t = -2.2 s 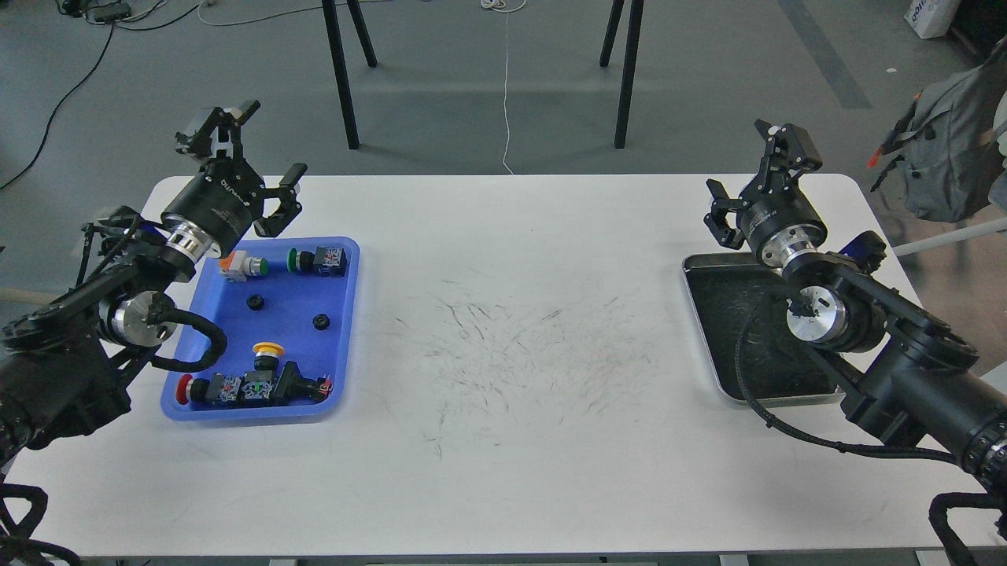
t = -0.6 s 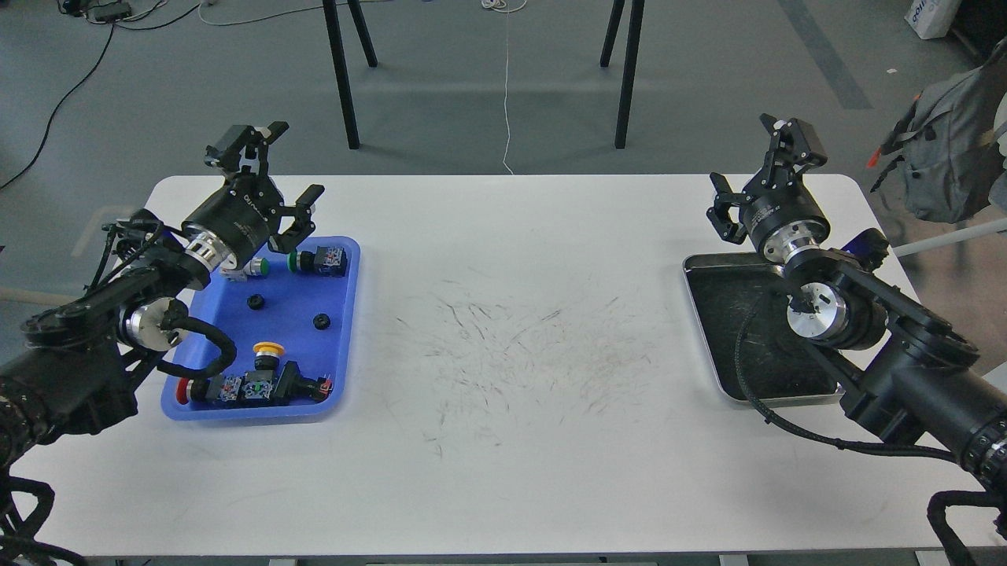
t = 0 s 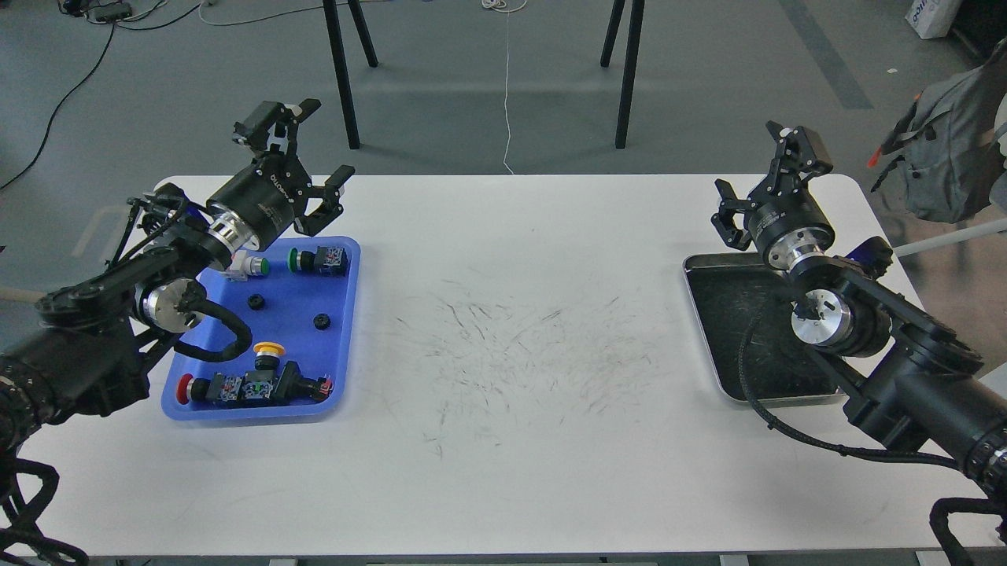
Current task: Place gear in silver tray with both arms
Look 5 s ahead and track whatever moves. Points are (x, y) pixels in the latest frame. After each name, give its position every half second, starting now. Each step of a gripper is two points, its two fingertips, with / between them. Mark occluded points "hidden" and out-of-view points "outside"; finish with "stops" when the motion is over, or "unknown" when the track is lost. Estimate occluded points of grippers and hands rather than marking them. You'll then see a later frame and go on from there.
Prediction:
robot's left gripper: (313, 107)/(345, 167) (307, 109)/(339, 169) (283, 88)/(322, 148) (248, 46)/(299, 107) (197, 67)/(253, 124) (220, 67)/(268, 126) (263, 88)/(299, 149) (299, 97)/(333, 157) (301, 93)/(336, 154) (254, 87)/(290, 147) (225, 65)/(261, 129)

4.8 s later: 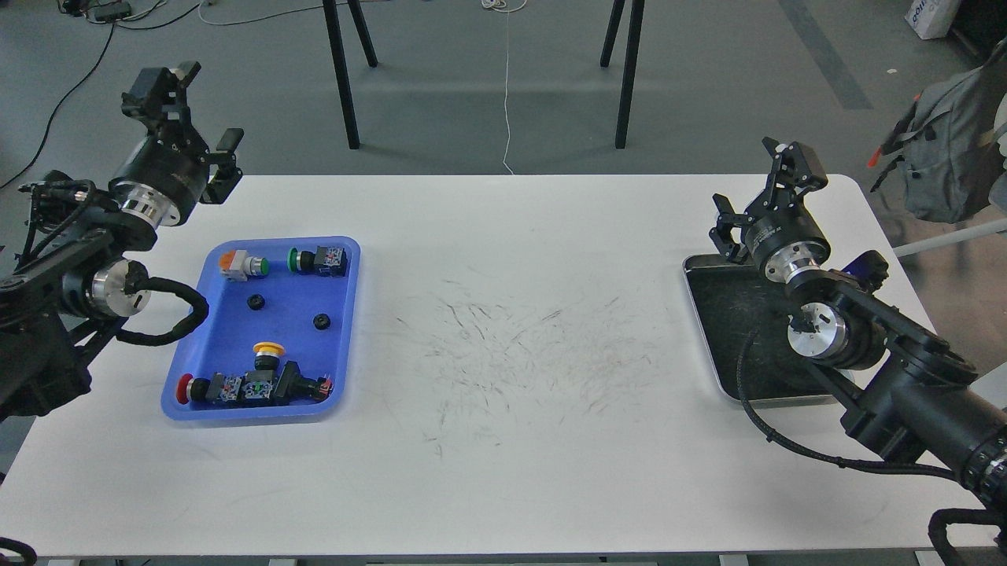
robot's left gripper: (196, 66)/(237, 127) (337, 141)/(334, 190) (349, 213)/(316, 229) (345, 291)/(303, 290) (330, 321)/(289, 302) (330, 321)/(293, 303) (332, 330)/(298, 310) (329, 319)/(306, 306) (331, 321)/(309, 308) (329, 318)/(316, 310) (329, 313)/(321, 308)

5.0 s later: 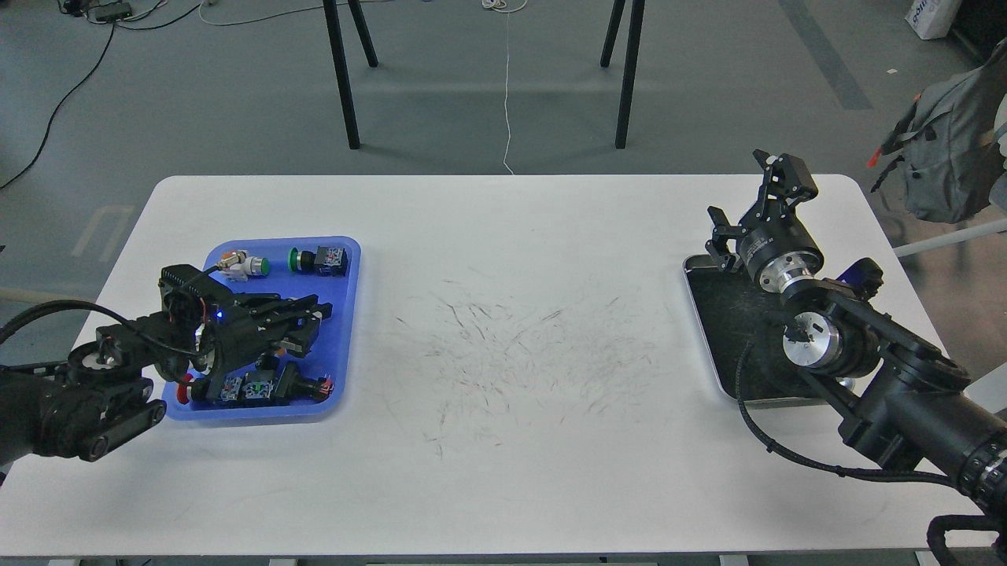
small black gear: (323, 310) (313, 242) (495, 251) (578, 323) (576, 364) (583, 370) (602, 386) (625, 396) (623, 393) (623, 393) hidden
robot's left gripper: (328, 312)/(320, 307) (321, 232)/(315, 229) (488, 245)/(483, 241) (611, 349)/(606, 343) (579, 365)/(574, 359) (586, 371)/(578, 360) (617, 383)/(597, 358) (637, 319)/(607, 299) (554, 125)/(519, 149) (434, 44)/(436, 103) (411, 62)/(416, 121)
robot's right gripper: (756, 153)/(713, 204) (752, 148)/(709, 200) (753, 137)/(709, 189) (745, 123)/(705, 177) (746, 124)/(706, 179) (747, 127)/(708, 181) (747, 127)/(708, 181) (748, 127)/(709, 181) (751, 137)/(721, 194) (711, 177)/(720, 229) (646, 249)/(683, 272)

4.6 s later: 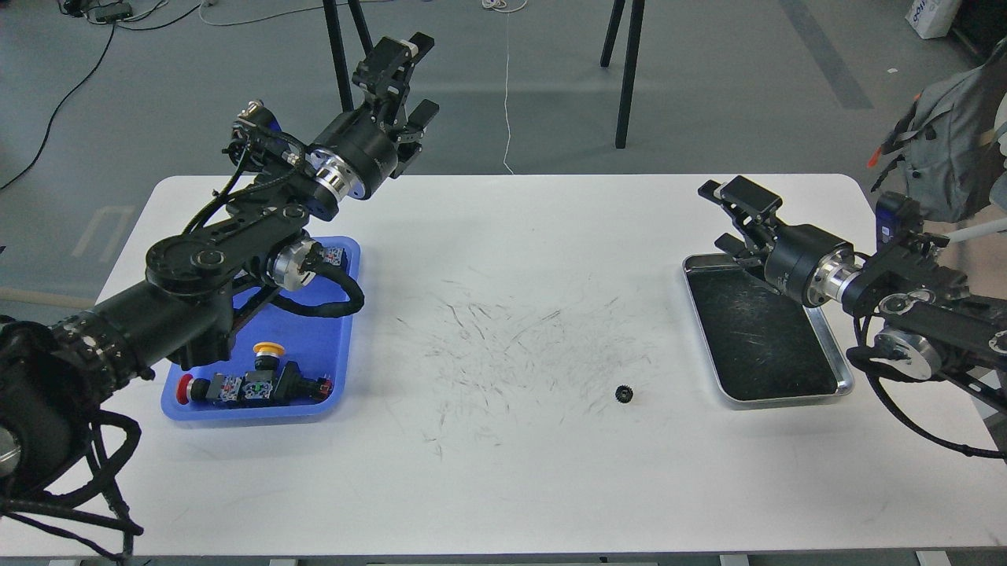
small black gear: (623, 393) hidden hidden hidden hidden hidden (623, 393) (624, 386) (629, 370) (688, 317) (748, 281)
robot's left gripper: (418, 41)/(425, 102) (425, 74)/(430, 135) (399, 81)/(405, 141) (386, 77)/(392, 137) (383, 78)/(390, 138) (381, 81)/(389, 141) (380, 82)/(388, 142) (379, 83)/(387, 143) (379, 84)/(388, 144) (381, 89)/(389, 149) (376, 97)/(386, 156)
robot's right gripper: (693, 199)/(711, 243) (626, 262)/(666, 277) (578, 338)/(620, 322) (599, 392)/(624, 346) (612, 407)/(629, 358) (615, 414)/(625, 373) (620, 412)/(627, 382) (622, 403)/(625, 391) (627, 381)/(627, 380) (688, 309)/(689, 307) (756, 282)/(757, 281)

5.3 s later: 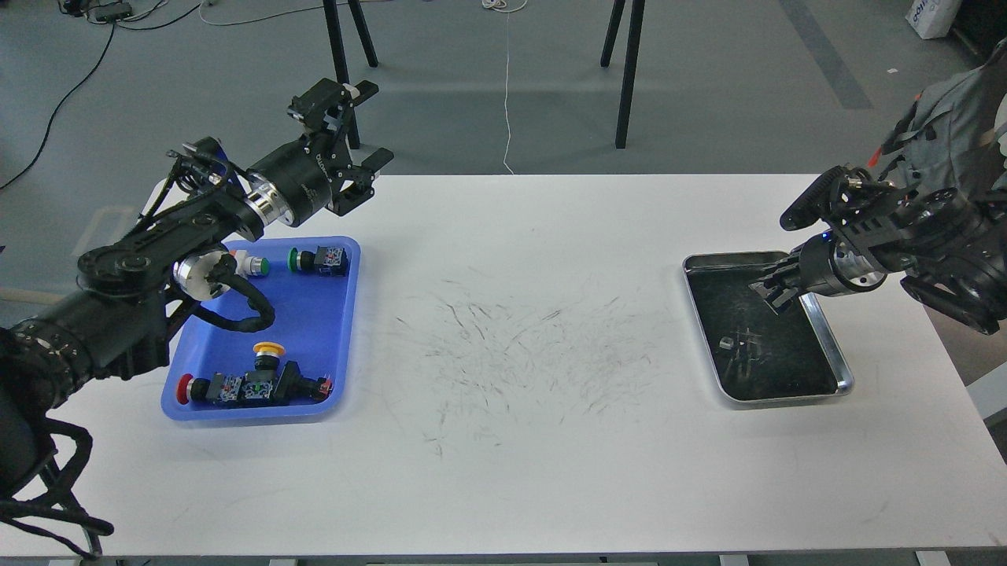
small black gear: (758, 285) (752, 297) (736, 307) stops
robot's left gripper: (370, 89)/(384, 150) (368, 90)/(382, 150) (367, 93)/(381, 153) (328, 73)/(353, 134) (318, 61)/(352, 123) (389, 104)/(407, 168) (341, 111)/(360, 173) (328, 202)/(313, 244) (271, 245)/(236, 267) (266, 258)/(227, 278) (260, 269)/(214, 279)
robot's right gripper: (763, 288)/(765, 286) (755, 298)/(758, 295) (732, 311)/(754, 288) (670, 237)/(704, 219) (654, 95)/(685, 107) (672, 51)/(694, 78) (752, 43)/(750, 94) (787, 49)/(771, 103) (780, 58)/(764, 112) (776, 57)/(760, 111) (770, 61)/(754, 114)

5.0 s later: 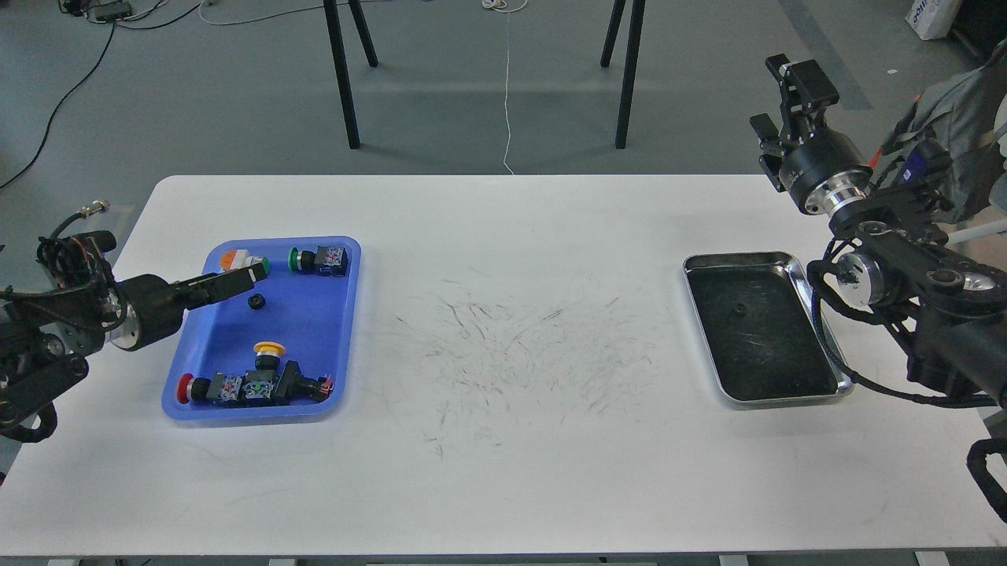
small black gear: (255, 302) (255, 302) (255, 302) (255, 302) (255, 302) (255, 302) (255, 302) (256, 300) (265, 276) (288, 234) (310, 193)
robot's left gripper: (260, 270)/(214, 280) (274, 299)/(228, 297) (281, 304)/(237, 298) (281, 301)/(238, 294) (285, 302)/(244, 294) (288, 301)/(254, 293) (279, 301)/(255, 294) (275, 303)/(258, 297) (269, 292)/(259, 289) (258, 273)/(250, 273) (333, 186)/(327, 188)
robot's right gripper: (770, 61)/(754, 115) (762, 65)/(747, 118) (761, 65)/(747, 119) (780, 70)/(757, 124) (773, 86)/(744, 140) (771, 89)/(742, 142) (769, 89)/(741, 143) (770, 90)/(742, 144) (763, 94)/(737, 147) (759, 97)/(734, 150) (753, 94)/(729, 147)

